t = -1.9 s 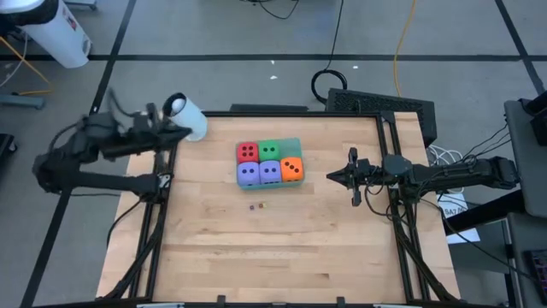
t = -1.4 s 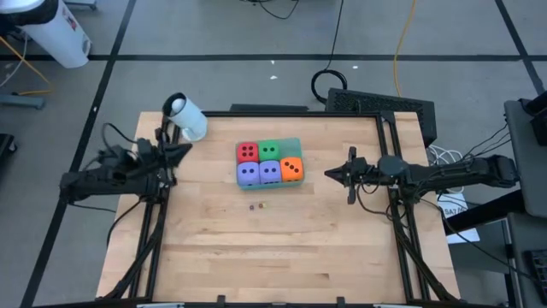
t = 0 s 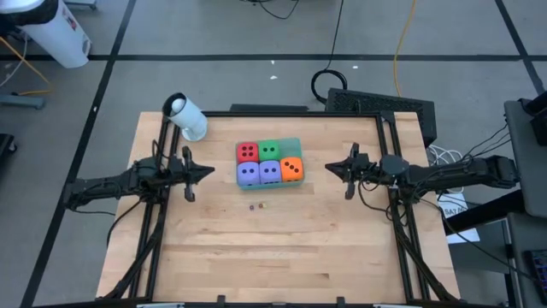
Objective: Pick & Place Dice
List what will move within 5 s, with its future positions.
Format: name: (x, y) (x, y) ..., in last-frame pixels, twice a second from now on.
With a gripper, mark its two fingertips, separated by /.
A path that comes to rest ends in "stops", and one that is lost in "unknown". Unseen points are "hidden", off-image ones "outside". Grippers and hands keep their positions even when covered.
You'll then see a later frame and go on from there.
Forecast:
robot's left gripper: (215, 170)/(215, 170) (215, 169)/(215, 170) (214, 169)/(214, 169) (211, 157)/(212, 157) stops
robot's right gripper: (325, 165)/(325, 165) (328, 159)/(328, 159) (327, 153)/(327, 153) (321, 160)/(321, 160) (315, 168)/(315, 168) (290, 180)/(290, 179) (262, 202)/(262, 194) (263, 210)/(262, 202) (263, 208)/(262, 199) (260, 201)/(261, 193) (265, 214)/(263, 206)

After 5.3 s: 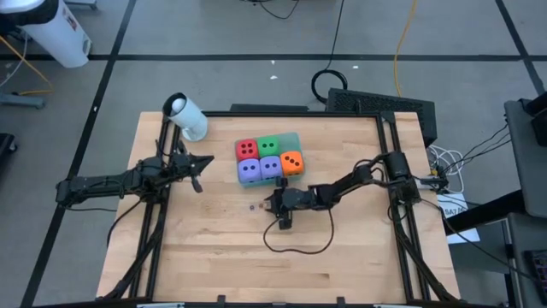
tiny yellow die: (265, 204) (265, 204) (264, 207) (289, 194) (321, 178) (327, 162) (308, 145) hidden hidden hidden hidden
robot's right gripper: (264, 208)/(264, 200) (264, 211)/(263, 203) (264, 209)/(263, 207) (272, 203)/(272, 200) (325, 173)/(325, 171) (332, 168)/(332, 166) (300, 142)/(301, 140) (283, 138)/(287, 132) (279, 142)/(285, 131) (280, 140)/(281, 138) (275, 147)/(282, 132)

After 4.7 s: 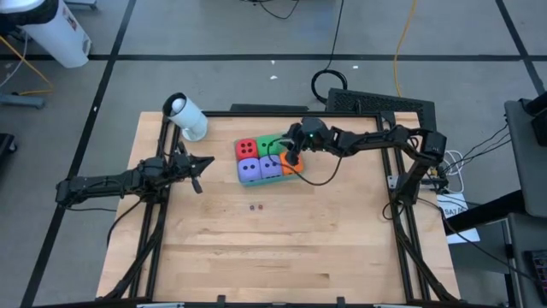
robot's left gripper: (214, 158)/(215, 159) (216, 161)/(216, 162) (231, 160)/(231, 160) (267, 145)/(267, 145) (282, 147)/(282, 147) (273, 138)/(273, 138) (237, 155)/(237, 156) (235, 168)/(235, 168) (218, 156)/(218, 156) (211, 158)/(211, 158) (217, 161)/(217, 162)
robot's right gripper: (279, 141)/(281, 137) (276, 147)/(283, 130) (277, 145)/(283, 128) (277, 146)/(283, 128) (278, 147)/(283, 129) (280, 147)/(285, 129) (312, 162)/(311, 150) (320, 173)/(320, 173) (328, 174)/(328, 174) (338, 165)/(338, 165) (338, 175)/(338, 175)

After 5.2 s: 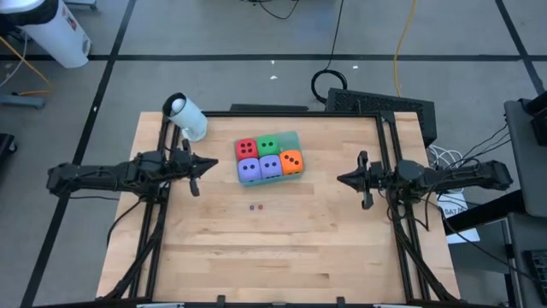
robot's left gripper: (219, 161)/(219, 162) (223, 162)/(223, 164) (238, 195)/(238, 196) (250, 200)/(249, 206) (253, 203)/(252, 215) (253, 203)/(252, 213) (254, 207)/(253, 210) (254, 212)/(254, 212) (249, 208)/(249, 209) (249, 208)/(249, 208) (257, 200)/(256, 201)

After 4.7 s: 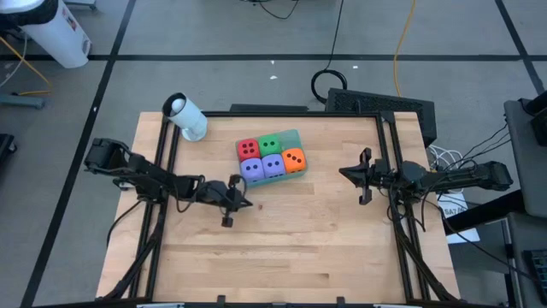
robot's left gripper: (252, 205)/(252, 206) (256, 203)/(255, 204) (256, 204)/(255, 206) (257, 204)/(256, 205) (272, 202)/(272, 203) (266, 208)/(266, 212) (263, 200)/(262, 212) (258, 206)/(256, 214) (257, 208)/(257, 213) stops

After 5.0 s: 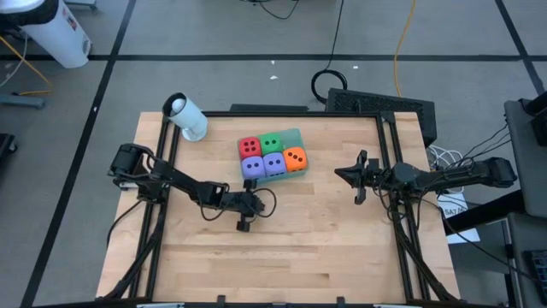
tiny red die: hidden hidden hidden hidden (278, 176) (282, 145) hidden hidden hidden hidden hidden
robot's left gripper: (260, 209)/(260, 212) (261, 209)/(260, 211) (264, 208)/(264, 211) (271, 198)/(270, 200) (279, 176)/(279, 179) (282, 145)/(282, 148) (291, 141)/(292, 144) (294, 139)/(295, 142) (289, 137)/(290, 139) (289, 140)/(291, 145) (272, 132)/(274, 146)

